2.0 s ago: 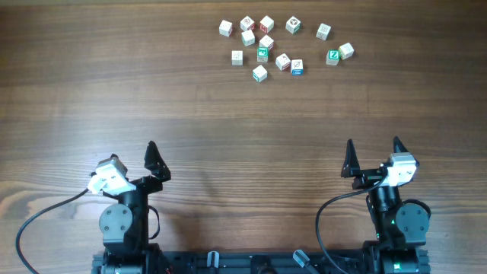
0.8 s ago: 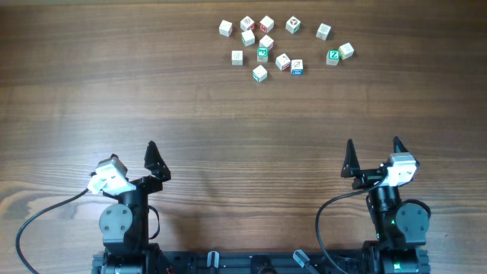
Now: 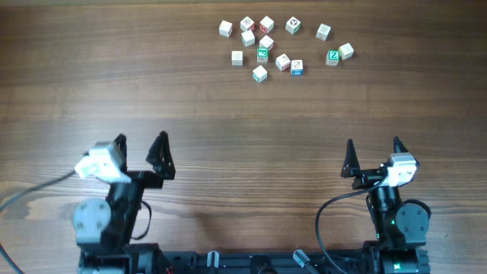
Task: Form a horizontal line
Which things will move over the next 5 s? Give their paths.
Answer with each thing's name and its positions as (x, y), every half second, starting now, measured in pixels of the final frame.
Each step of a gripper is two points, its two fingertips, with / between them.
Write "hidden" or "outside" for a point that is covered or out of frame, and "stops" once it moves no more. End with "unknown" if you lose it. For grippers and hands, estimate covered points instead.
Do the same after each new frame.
robot's left gripper: (124, 136)/(163, 134) (157, 102)/(190, 101) (160, 90)/(193, 87) (200, 50)/(236, 51) (215, 26)/(250, 28) (225, 15)/(260, 17) (229, 53)/(256, 53) (228, 57)/(252, 58) (231, 55)/(239, 56) (235, 55)/(244, 55) (255, 96)/(263, 96)

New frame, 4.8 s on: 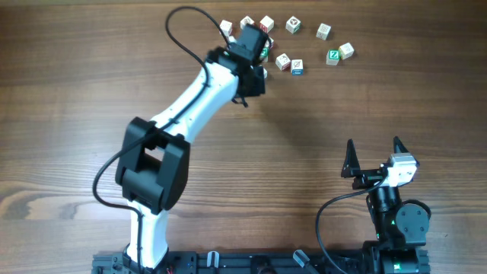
robot's left gripper: (245, 87)/(254, 87) (251, 102)/(259, 101) (248, 105)/(256, 105) (243, 105)/(252, 105) (242, 106)/(251, 106) (237, 106)/(245, 106) (236, 105)/(246, 105) (238, 105)/(245, 105) (238, 106)/(246, 107) (231, 110)/(262, 113) (231, 108)/(264, 110)

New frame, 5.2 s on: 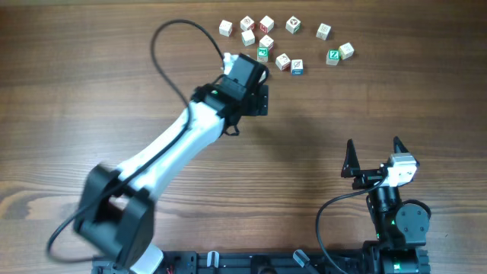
robot's left gripper: (222, 96)/(259, 98) (146, 148)/(192, 152) (121, 178)/(170, 172) (106, 190)/(156, 175) stops
robot's right gripper: (351, 140)/(393, 137) (351, 140)/(393, 137) (351, 140)/(393, 137) (351, 140)/(393, 137) (343, 141)/(367, 139) (329, 95)/(363, 101) (309, 72)/(343, 75) (289, 66)/(315, 63) (291, 67)/(305, 66) (291, 66)/(304, 65) (298, 71)/(306, 71)

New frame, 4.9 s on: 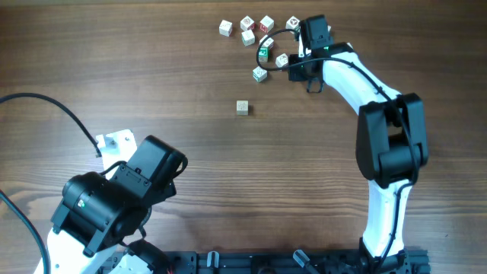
robot's right gripper: (296, 70)/(304, 70) (311, 88)/(321, 88) (275, 108)/(284, 109) (272, 115)/(280, 115) (265, 111)/(278, 110) (265, 108)/(273, 107) (260, 100)/(269, 101) (255, 99)/(273, 102) (259, 69)/(294, 75) (270, 58)/(300, 52) (273, 59)/(287, 55)

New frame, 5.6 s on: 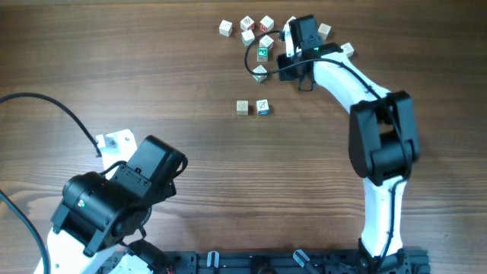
white and red letter block: hidden hidden hidden (281, 109) (281, 109) (279, 109) (273, 109) (271, 109) (268, 110) (268, 110) hidden
robot's right gripper: (283, 67)/(291, 65) (295, 101)/(304, 101) (275, 105)/(288, 105) (271, 99)/(294, 99) (303, 117)/(304, 117) (289, 111)/(289, 111) (285, 102)/(287, 102) (279, 109)/(280, 109) (287, 114)/(287, 114) (225, 98)/(226, 98) (229, 102)/(230, 102)

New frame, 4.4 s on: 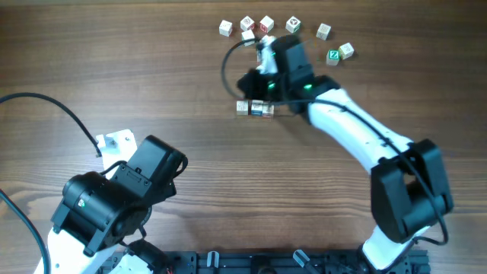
robot's right gripper: (240, 84)/(241, 84) (229, 101)/(230, 100) (235, 103)/(235, 103) (233, 97)/(233, 97) (278, 86)/(285, 89) (294, 112)/(294, 112) (292, 101)/(293, 101) (276, 105)/(277, 105) (275, 102)/(275, 102) (258, 61)/(258, 61) (249, 75)/(249, 75)

